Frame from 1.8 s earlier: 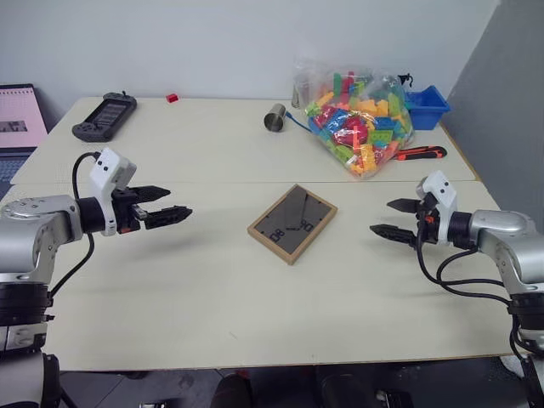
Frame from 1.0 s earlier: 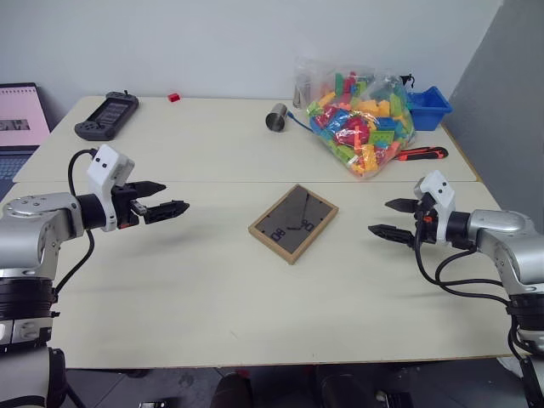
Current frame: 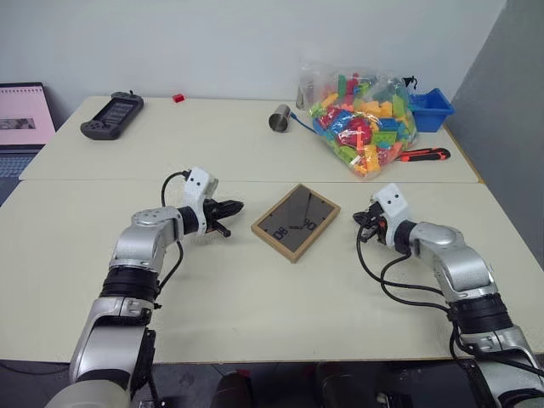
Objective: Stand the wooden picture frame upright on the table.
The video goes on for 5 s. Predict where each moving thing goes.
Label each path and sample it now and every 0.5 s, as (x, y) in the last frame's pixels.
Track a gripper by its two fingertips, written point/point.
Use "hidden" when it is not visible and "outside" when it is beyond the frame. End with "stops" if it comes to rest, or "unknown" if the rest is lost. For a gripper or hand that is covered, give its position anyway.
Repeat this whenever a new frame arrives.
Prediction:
wooden picture frame: (294, 223) (296, 224) (296, 227) (296, 231) (284, 235) (264, 239) (251, 243) (253, 243) stops
left gripper: (241, 203)/(244, 205) (262, 214)/(266, 217) (261, 225)/(265, 228) (260, 231)/(264, 234) (250, 230)/(254, 232) (232, 233)/(235, 235) (224, 231)/(227, 233) (223, 233)/(226, 235) (220, 234)/(224, 237) (217, 246)/(215, 249) (220, 255)/(215, 258)
right gripper: (356, 214)/(353, 217) (337, 215)/(333, 218) (334, 213)/(330, 216) (328, 214)/(325, 217) (312, 224)/(309, 226) (295, 228)/(291, 231) (284, 238)/(281, 241) (286, 237)/(282, 240) (299, 235)/(296, 237) (318, 229)/(315, 232) (322, 229)/(318, 232)

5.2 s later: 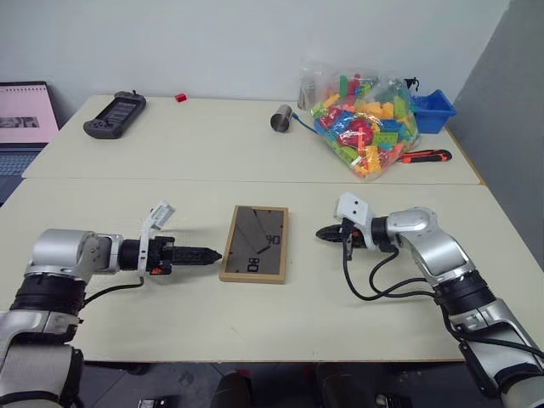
wooden picture frame: (257, 243) (255, 240) (252, 237) (246, 235) (249, 232) (249, 224) (251, 185) (260, 178) (258, 183) (261, 184) (254, 187)
left gripper: (223, 256)/(218, 258) (235, 252)/(227, 258) (246, 250)/(235, 258) (251, 249)/(243, 256) (251, 250)/(245, 256) (251, 245)/(245, 250) (258, 212)/(252, 217) (269, 207)/(262, 212) (266, 211)/(259, 216) (266, 211)/(259, 216) (259, 214)/(253, 219)
right gripper: (319, 231)/(315, 235) (303, 234)/(299, 237) (287, 236)/(284, 239) (280, 236)/(276, 239) (280, 236)/(277, 239) (291, 231)/(288, 234) (324, 186)/(320, 190) (284, 159)/(273, 179) (260, 156)/(245, 180) (277, 165)/(265, 191) (343, 178)/(338, 213)

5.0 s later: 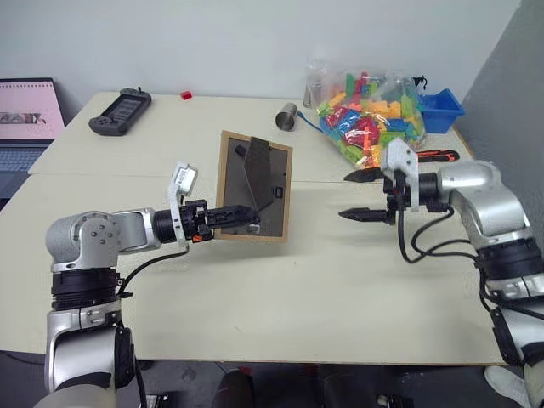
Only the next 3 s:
wooden picture frame: (254, 187) (266, 194) (269, 202) (267, 204) (269, 207) (266, 186) (260, 175)
left gripper: (259, 214)/(253, 219) (269, 215)/(262, 221) (272, 221)/(266, 227) (274, 224)/(266, 231) (267, 226)/(253, 238) (238, 222)/(216, 219) (212, 217)/(183, 202)
right gripper: (343, 178)/(338, 213) (305, 211)/(303, 176) (290, 202)/(283, 182) (288, 187)/(284, 181) (288, 194)/(283, 190) (281, 192)/(275, 194) (273, 196)/(266, 204)

